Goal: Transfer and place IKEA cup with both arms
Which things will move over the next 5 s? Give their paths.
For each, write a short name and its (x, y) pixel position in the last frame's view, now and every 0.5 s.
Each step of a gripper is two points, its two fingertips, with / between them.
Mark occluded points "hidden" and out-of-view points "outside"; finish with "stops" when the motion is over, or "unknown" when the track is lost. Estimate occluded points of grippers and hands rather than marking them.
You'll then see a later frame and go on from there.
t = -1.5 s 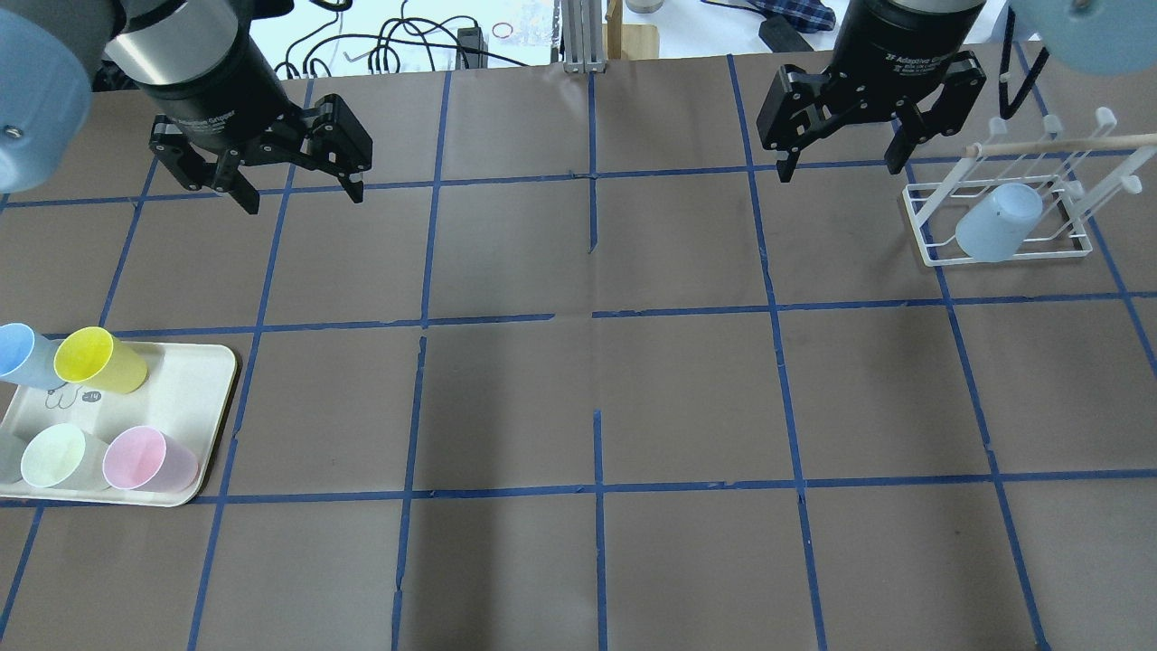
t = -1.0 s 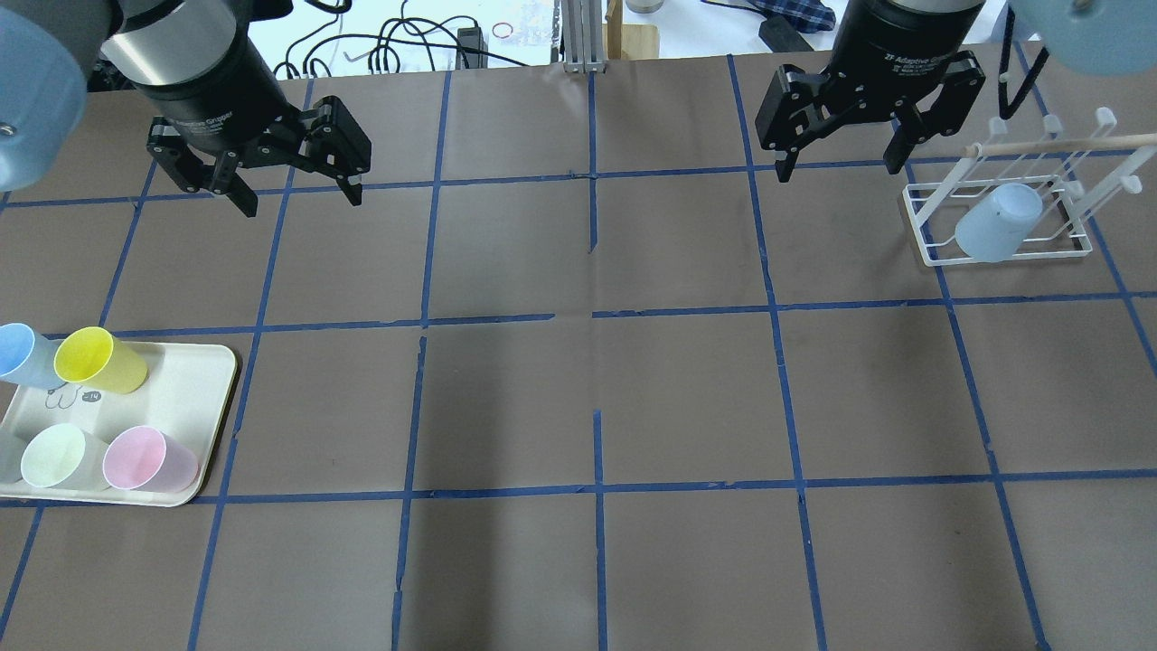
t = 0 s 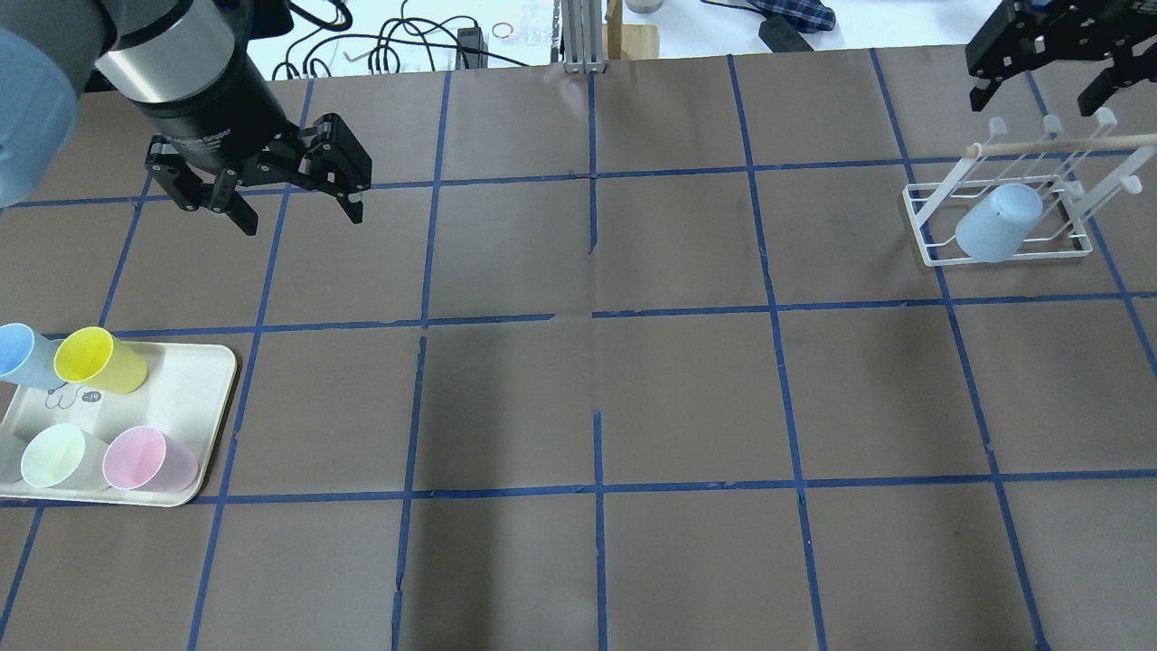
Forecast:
light blue cup: (998, 221) (998, 221) (998, 221) (998, 221) (999, 218) (1010, 199) (1001, 176) (880, 174) (813, 149) (713, 112) (612, 75)
robot's left gripper: (259, 225)/(355, 214) (260, 229)/(356, 217) (259, 229)/(355, 217) (255, 226)/(351, 213) (255, 226)/(351, 213) (253, 225)/(349, 212) (257, 224)/(352, 209) (274, 220)/(359, 187) (257, 216)/(307, 150) (374, 216)/(374, 126) (477, 208)/(471, 111)
robot's right gripper: (977, 100)/(1078, 104) (977, 156)/(1062, 152) (978, 197)/(1056, 186) (974, 214)/(1049, 207) (978, 211)/(1037, 205) (991, 188)/(1046, 183) (991, 160)/(1051, 155) (863, 151)/(909, 164) (769, 102)/(800, 135) (671, 35)/(690, 88) (598, 26)/(615, 89)

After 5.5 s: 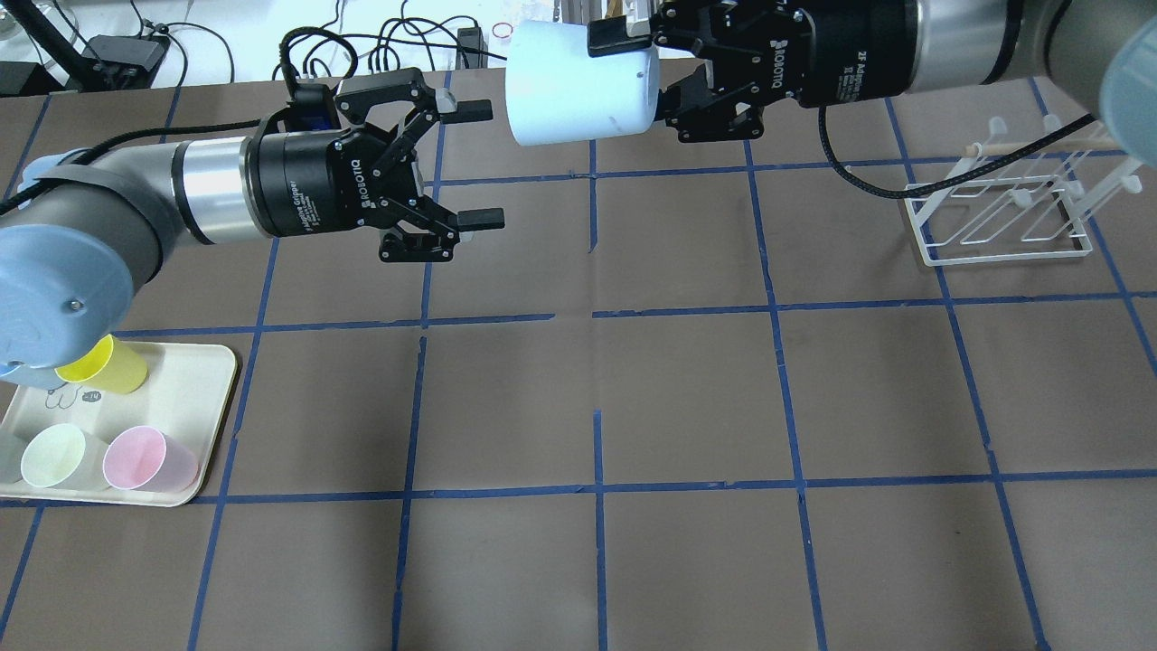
light blue cup: (580, 83) (580, 88) (581, 92) (582, 96) (582, 99) (579, 101) (575, 108) (500, 167) (378, 250) (277, 297) (196, 329)
robot's left gripper: (507, 210)/(497, 112) (537, 197)/(520, 91) (568, 208)/(556, 106) (575, 184)/(564, 107) (577, 168)/(569, 119) (577, 147)/(576, 139) (575, 152)/(574, 146) (500, 214)/(500, 210) (357, 276)/(359, 274) (248, 315)/(251, 314) (167, 332)/(170, 332)
robot's right gripper: (588, 48)/(607, 111) (587, 55)/(606, 118) (588, 57)/(606, 118) (588, 60)/(606, 121) (588, 63)/(607, 124) (591, 53)/(612, 124) (601, 13)/(627, 108) (652, 34)/(688, 118) (735, 159)/(802, 202) (777, 221)/(865, 237) (790, 184)/(883, 183)

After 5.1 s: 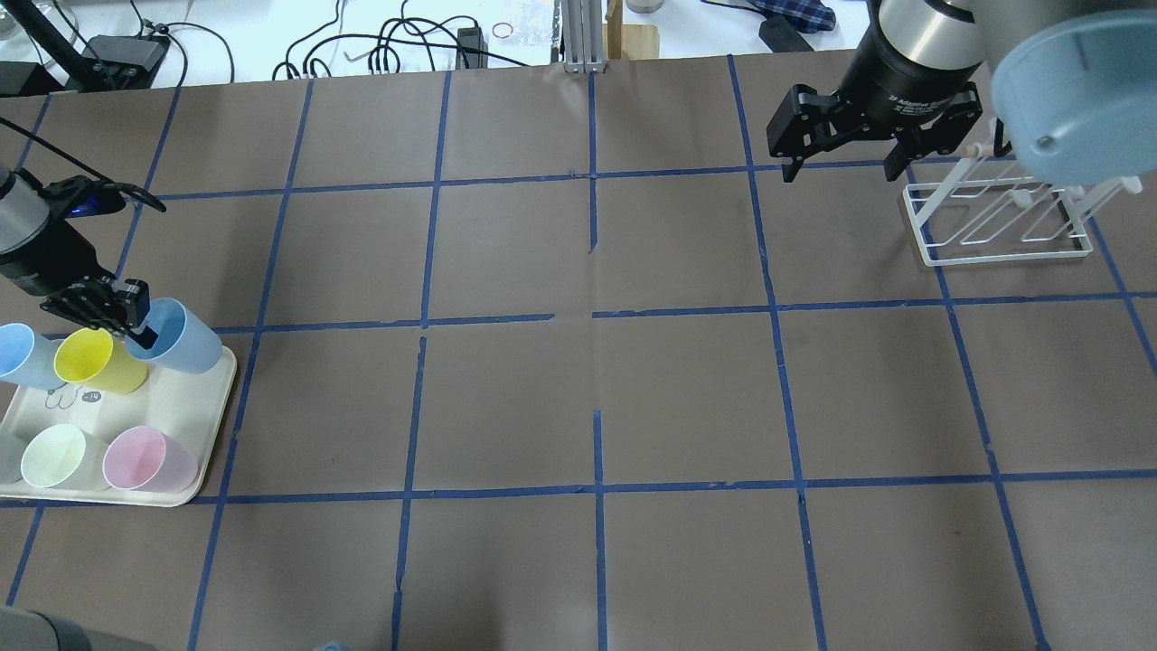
robot's left gripper: (150, 338)/(153, 338) (152, 350)/(154, 350) (161, 354)/(163, 354) (159, 355)/(170, 355) (135, 324)/(182, 325) (190, 242)/(255, 234) (274, 173)/(354, 159) (244, 189)/(337, 182) (231, 212)/(328, 205) stops
robot's right gripper: (791, 174)/(884, 173) (795, 170)/(888, 169) (805, 170)/(900, 170) (816, 180)/(913, 181) (815, 181)/(912, 182) (799, 196)/(894, 191) (792, 202)/(887, 193) (791, 200)/(886, 196) (786, 205)/(882, 204) stops

